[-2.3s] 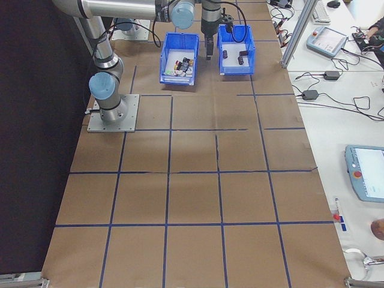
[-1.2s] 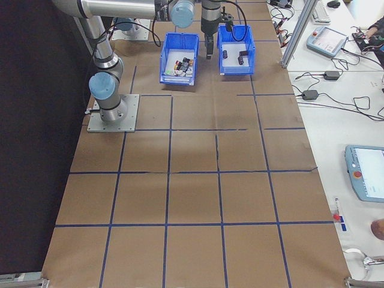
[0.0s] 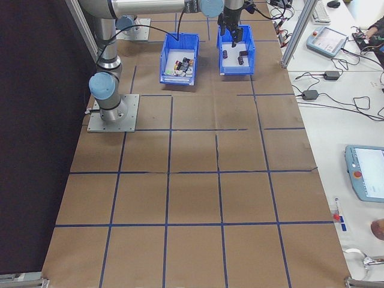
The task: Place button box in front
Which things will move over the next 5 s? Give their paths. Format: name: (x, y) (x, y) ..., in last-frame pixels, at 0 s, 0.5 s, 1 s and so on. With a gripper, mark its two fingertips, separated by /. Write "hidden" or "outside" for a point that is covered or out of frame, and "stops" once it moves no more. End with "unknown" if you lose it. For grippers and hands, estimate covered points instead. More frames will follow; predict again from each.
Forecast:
blue bin with colourful buttons: (179, 59) (179, 59) (179, 59) (179, 59) (179, 59) (179, 59) (179, 59) (179, 59) (180, 59) (181, 59) (181, 48)
robot's left gripper: outside outside (183, 6)/(182, 15) (181, 13)/(181, 22) (171, 20)/(177, 28) (159, 29)/(170, 36) (155, 35)/(169, 39) (159, 44)/(172, 47) (163, 49)/(170, 50) (169, 50)/(169, 50) (171, 43)/(171, 43)
robot's right gripper: (222, 36)/(232, 47) (231, 29)/(247, 36) (238, 26)/(255, 30) (234, 27)/(250, 28) (222, 28)/(236, 29) (213, 31)/(227, 34) (208, 35)/(221, 37) (210, 40)/(224, 41) (213, 44)/(223, 44) (221, 44)/(221, 44) (224, 42)/(224, 42)

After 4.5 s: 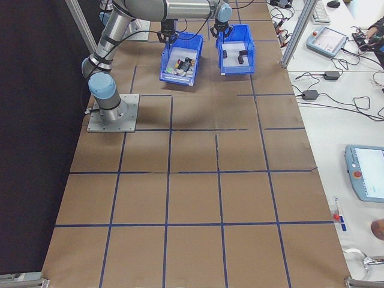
blue bin with colourful buttons: (181, 59) (181, 48) (180, 36) (194, 28) (207, 21) (222, 24) (236, 34) (245, 43) (244, 52) (244, 55) (244, 55)
blue bin with black cylinders: (236, 50) (243, 51) (251, 52) (248, 70) (246, 88) (239, 97) (230, 102) (224, 105) (223, 105) (219, 103) (210, 94)
robot's left gripper: (169, 50)/(169, 50) (171, 43)/(171, 43) (168, 24)/(168, 24) (175, 8)/(175, 8) (195, 1)/(195, 1) (213, 12)/(213, 12) (224, 27)/(225, 27) (229, 40)/(236, 40) (225, 47)/(237, 46) (221, 34)/(235, 33) (207, 4)/(220, 9)
robot's right gripper: (221, 44)/(221, 44) (224, 42)/(224, 42) (234, 45)/(234, 45) (241, 58)/(241, 58) (231, 78)/(231, 78) (213, 90)/(214, 90) (202, 96)/(203, 96) (201, 96)/(202, 96) (201, 96)/(202, 96) (198, 95)/(199, 95) (191, 85)/(192, 85)

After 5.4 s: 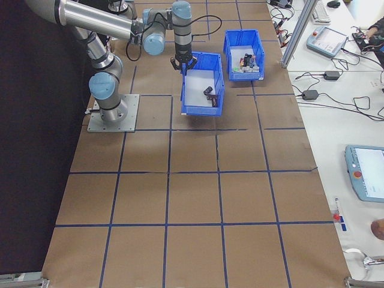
blue bin with black cylinders: (203, 84) (198, 76) (192, 67) (191, 64) (191, 63) (190, 64) stops
robot's right gripper: (185, 76)/(185, 76) (176, 68)/(177, 68) (174, 60)/(175, 60) (175, 58)/(175, 57) (175, 58)/(175, 58) (167, 57)/(181, 55) (167, 56)/(182, 54) (170, 49)/(185, 48) (183, 42)/(199, 44) (200, 43)/(212, 50) (214, 43)/(219, 54)

